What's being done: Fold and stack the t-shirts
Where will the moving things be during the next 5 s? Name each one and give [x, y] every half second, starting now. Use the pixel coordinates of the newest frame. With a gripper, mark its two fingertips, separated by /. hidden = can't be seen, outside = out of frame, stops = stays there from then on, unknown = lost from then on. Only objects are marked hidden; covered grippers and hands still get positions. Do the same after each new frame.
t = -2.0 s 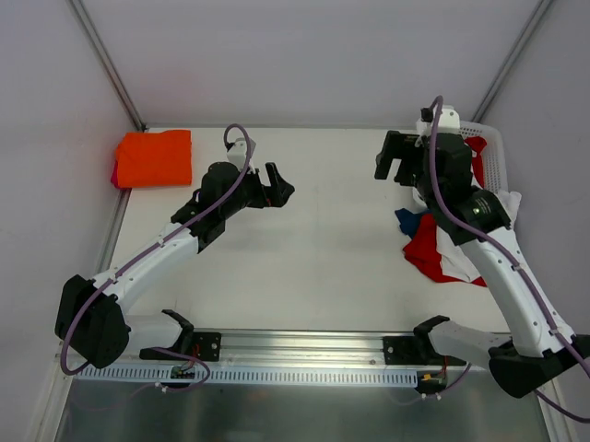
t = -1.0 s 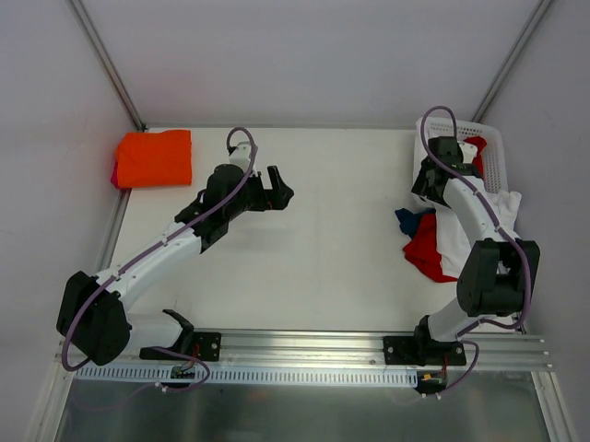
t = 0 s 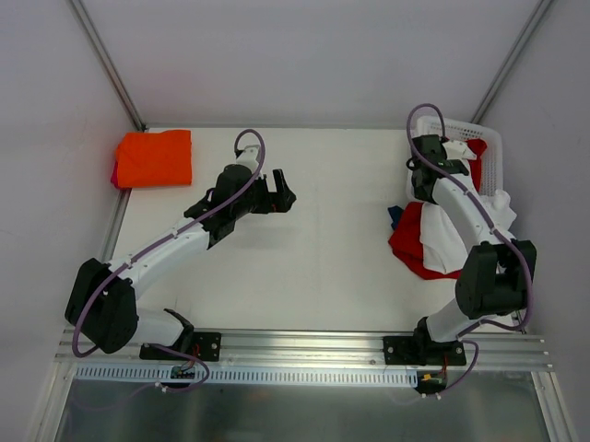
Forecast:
white t-shirt: [459, 213] [436, 206] [426, 207] [477, 207] [447, 219] [444, 217] [444, 217] [444, 217] [444, 217] [437, 214] [378, 193]
red t-shirt: [435, 224] [415, 203] [406, 191] [447, 215] [437, 210] stops
dark blue t-shirt: [431, 214] [433, 221] [439, 225] [427, 216] [431, 213] stops
robot's right gripper: [437, 199]/[437, 199] [389, 171]/[389, 171] [426, 172]/[426, 172] [487, 171]/[487, 172] [407, 178]/[442, 187] [423, 200]/[459, 213] [398, 228]/[432, 238] [407, 229]/[417, 232] [413, 230]/[413, 230] [432, 200]/[432, 200] [342, 145]/[342, 145]

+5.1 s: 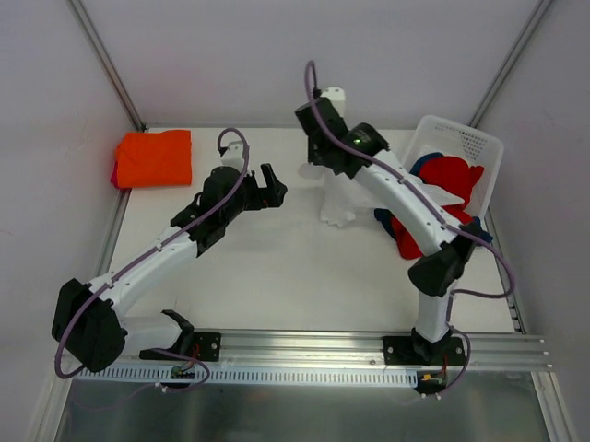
white t-shirt: [371, 191] [328, 192] [255, 198] [261, 209] stops
robot's left gripper: [256, 188]/[285, 187] [218, 192]/[248, 182] [207, 192]/[237, 180] [206, 193]/[237, 180] [214, 235]/[241, 221] [228, 232]/[250, 217] [234, 229]/[255, 213] [231, 230]/[251, 213] [234, 234]/[254, 218] [238, 230]/[247, 223] [242, 224]/[242, 223]
robot's right gripper: [323, 152]/[323, 152] [282, 160]/[282, 160] [262, 134]/[262, 134] [284, 154]/[312, 153] [307, 161]/[337, 161] [325, 180]/[357, 181] [333, 182]/[364, 184] [333, 182]/[364, 185] [333, 184]/[365, 187] stops

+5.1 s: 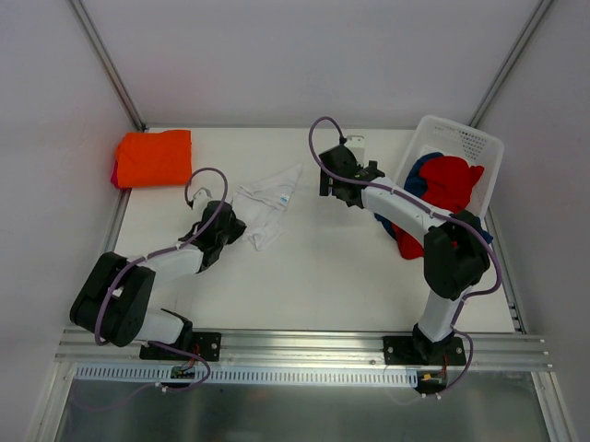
white t-shirt: [264, 207] [253, 211] [243, 214] [236, 203] [226, 185] [228, 186] [228, 186] [230, 188] [238, 197] [273, 200] [286, 222]
robot's left gripper: [242, 223]/[242, 222] [239, 167]/[240, 167] [232, 162]/[232, 162] [219, 116]/[219, 116] [230, 94]/[230, 93] [230, 94]/[231, 94] [230, 98]/[231, 98] [229, 99]/[229, 99] [221, 105]/[222, 105] [187, 118]/[188, 118] [164, 150]/[165, 151]
robot's right gripper: [333, 188]/[364, 190] [326, 194]/[357, 195] [325, 204]/[356, 205] [282, 230]/[312, 225] [264, 240]/[295, 232] [254, 251]/[282, 242] [247, 255]/[273, 246] [255, 251]/[258, 250] [288, 244]/[288, 244] [346, 172]/[346, 172] [436, 155]/[436, 155]

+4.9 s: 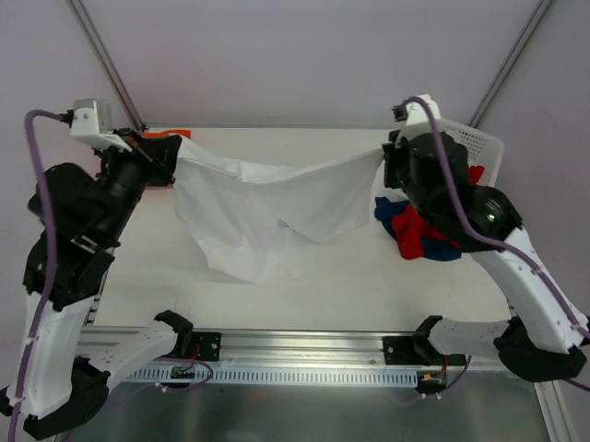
white t-shirt: [272, 204] [322, 267] [297, 322] [320, 289] [307, 246] [295, 220] [297, 215] stops
robot's left gripper: [177, 135]/[178, 135] [120, 230]/[121, 231] [175, 186]/[176, 186] [255, 194]/[255, 194] [254, 146]/[255, 146] [235, 130]/[236, 130] [224, 126]/[240, 127] [194, 119]/[223, 118] [218, 171]/[251, 164] [222, 245]/[251, 237] [219, 246]/[248, 238]
robot's right gripper: [389, 153]/[389, 153] [521, 227]/[521, 227] [422, 184]/[422, 184] [362, 197]/[362, 197] [350, 165]/[350, 165] [367, 151]/[367, 151] [367, 158]/[375, 157] [383, 143]/[411, 145] [362, 174]/[397, 173] [350, 222]/[381, 223] [371, 184]/[398, 193]

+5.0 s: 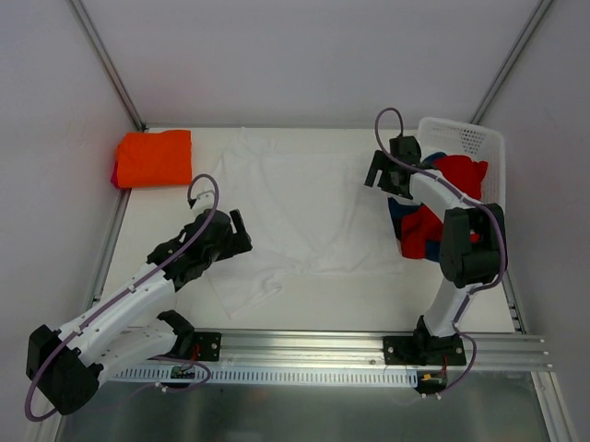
red t-shirt: [446, 205] [468, 207] stops
dark blue t-shirt: [440, 213] [463, 215] stops
white plastic basket: [457, 166] [469, 165] stops
robot's left gripper: [219, 246]/[248, 238] [221, 246]/[251, 239] [220, 256]/[245, 249] [205, 311]/[231, 300] [213, 321]/[230, 310] [217, 313]/[231, 304] [232, 299]/[235, 297] [238, 296]/[239, 296] stops
robot's right gripper: [371, 184]/[398, 193] [414, 196]/[442, 211] [375, 208]/[409, 218] [381, 258]/[415, 267] [383, 260]/[416, 268] [381, 264]/[415, 272] [379, 264]/[412, 272] [384, 275]/[398, 278] [379, 269]/[409, 281] [382, 256]/[401, 267] [386, 260]/[386, 260]

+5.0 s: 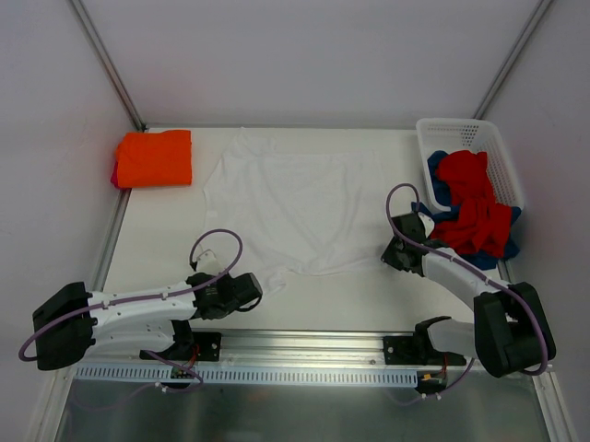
white t-shirt: [297, 214] [299, 217] [301, 212] [302, 205] [302, 198] stops
robot's left gripper: [237, 297]/[238, 296] [239, 282]/[240, 281] [226, 251]/[226, 251] [239, 215]/[240, 215] [232, 202]/[233, 202] [224, 200]/[225, 199] [219, 198]/[219, 198] [201, 210]/[226, 192] [211, 139]/[238, 122] [213, 155]/[236, 143] [217, 148]/[238, 135]
robot's right gripper: [386, 260]/[386, 260] [393, 268]/[393, 268] [393, 254]/[393, 254] [386, 230]/[386, 230] [394, 220]/[394, 220] [396, 220]/[396, 220] [391, 206]/[394, 208] [387, 199]/[414, 211] [387, 136]/[414, 152] [380, 179]/[408, 192] [381, 170]/[409, 183]

